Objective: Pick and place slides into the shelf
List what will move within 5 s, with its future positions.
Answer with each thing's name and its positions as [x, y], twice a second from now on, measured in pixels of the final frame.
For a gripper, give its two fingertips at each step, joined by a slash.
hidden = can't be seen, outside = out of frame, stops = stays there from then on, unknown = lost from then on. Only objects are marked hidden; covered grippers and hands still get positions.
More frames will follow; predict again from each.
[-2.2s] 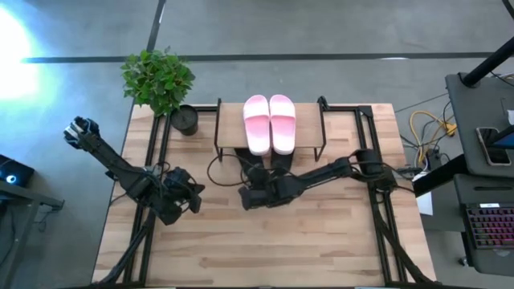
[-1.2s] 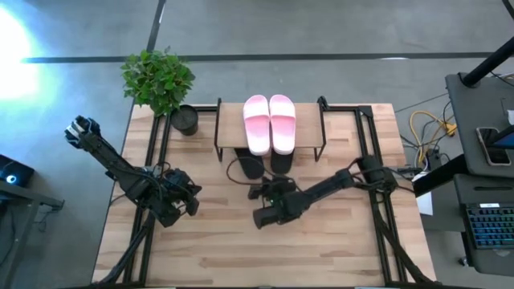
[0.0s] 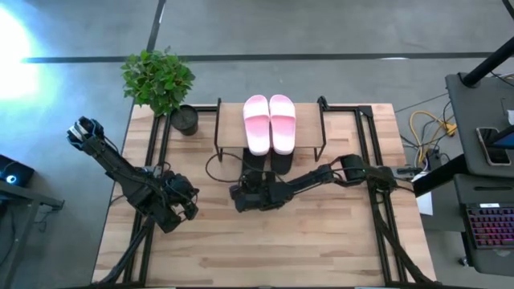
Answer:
robot's left gripper: [199, 191]/[199, 191] [199, 192]/[199, 192] [199, 191]/[199, 191] [199, 191]/[199, 191] [199, 191]/[199, 191] [199, 192]/[199, 192] [199, 192]/[199, 192] [199, 192]/[199, 192] [199, 192]/[199, 192] [200, 194]/[200, 194] [228, 206]/[228, 206]
robot's right gripper: [243, 173]/[243, 173] [243, 166]/[243, 166] [239, 181]/[239, 181] [240, 182]/[240, 182] [244, 172]/[244, 172] [245, 167]/[245, 167] [247, 188]/[247, 188] [273, 198]/[273, 198] [279, 177]/[280, 177] [277, 190]/[277, 190] [254, 200]/[254, 200]

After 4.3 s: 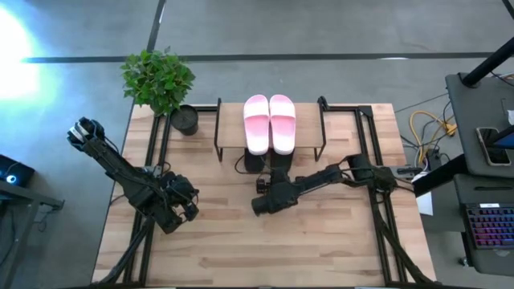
robot's left gripper: [199, 192]/[199, 192] [214, 207]/[214, 207] [232, 188]/[232, 188] [224, 158]/[224, 158] [230, 139]/[230, 139] [220, 147]/[220, 147] [207, 150]/[207, 150] [204, 158]/[204, 158] stops
robot's right gripper: [279, 177]/[279, 177] [263, 220]/[263, 220] [268, 178]/[268, 178] [278, 164]/[278, 164] [313, 155]/[313, 155] [314, 160]/[314, 160] [318, 159]/[318, 159] [325, 161]/[325, 161] stops

